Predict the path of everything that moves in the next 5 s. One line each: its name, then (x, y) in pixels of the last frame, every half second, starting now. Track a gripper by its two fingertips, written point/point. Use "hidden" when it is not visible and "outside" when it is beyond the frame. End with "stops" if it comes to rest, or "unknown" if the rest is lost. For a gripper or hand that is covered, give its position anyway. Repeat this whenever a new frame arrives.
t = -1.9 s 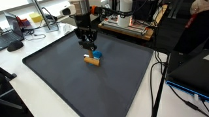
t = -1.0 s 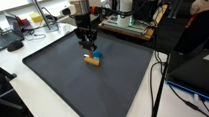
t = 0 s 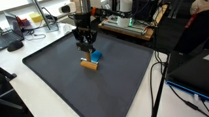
wooden hand roller: (89, 63) (88, 54) (86, 45) (83, 40) (75, 48) (73, 51) (73, 52) (74, 50) (78, 47) (83, 44) (84, 40)
black two-finger gripper: (85, 51)/(90, 52) (81, 41)/(86, 42) (78, 31)/(83, 31) (73, 25)/(78, 24) (65, 36)/(69, 34) (63, 41)/(67, 38) (63, 43)/(67, 40) (65, 41)/(68, 38) (72, 37)/(74, 35) (80, 33)/(81, 31) (85, 29)/(84, 27)

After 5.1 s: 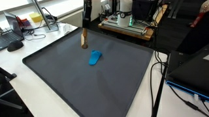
wooden hand roller: (84, 39) (89, 39) (94, 40) (98, 42) (101, 45) (103, 47) (104, 48) (105, 50) (107, 52) (108, 55) (106, 57)
black two-finger gripper: (86, 28)/(85, 26) (93, 27)/(91, 24) (101, 27)/(97, 25) (106, 29)/(101, 26) (110, 32)/(105, 30) (111, 36)/(107, 34) (113, 39)/(108, 37) (114, 40)/(110, 40) (115, 42)/(111, 43) (116, 45)/(112, 46) (113, 49)/(109, 51)

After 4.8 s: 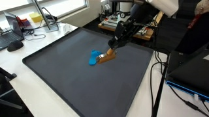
wooden hand roller: (107, 56) (104, 58) (104, 60) (104, 60) (103, 60) (102, 60) (101, 57) (99, 50) (99, 48) (99, 48) (98, 50)
black two-finger gripper: (115, 47)/(111, 49) (110, 52)/(106, 54) (109, 56)/(105, 58) (108, 56)/(105, 58) (106, 55)/(101, 57) (104, 55)/(99, 57) (102, 49)/(97, 50) (100, 41)/(95, 42) (100, 39)/(95, 40) (99, 39)/(95, 39) (98, 41)/(93, 42)

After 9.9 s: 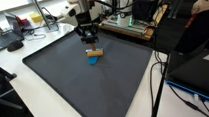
wooden hand roller: (94, 52) (94, 51) (94, 51) (94, 50) (94, 49) (93, 49) stops

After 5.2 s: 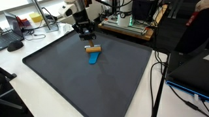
wooden hand roller: (93, 47) (92, 47) (92, 47) (92, 47) (92, 46) (92, 45) (92, 45) (92, 45) (92, 44) (92, 41) (92, 38)
black two-finger gripper: (92, 39)/(87, 40) (92, 39)/(87, 40) (92, 39)/(87, 39) (91, 38)/(87, 39) (91, 38)/(87, 39) (91, 37)/(87, 38) (91, 37)/(87, 38) (91, 37)/(87, 38) (91, 36)/(87, 37) (91, 34)/(87, 35) (91, 32)/(87, 33)

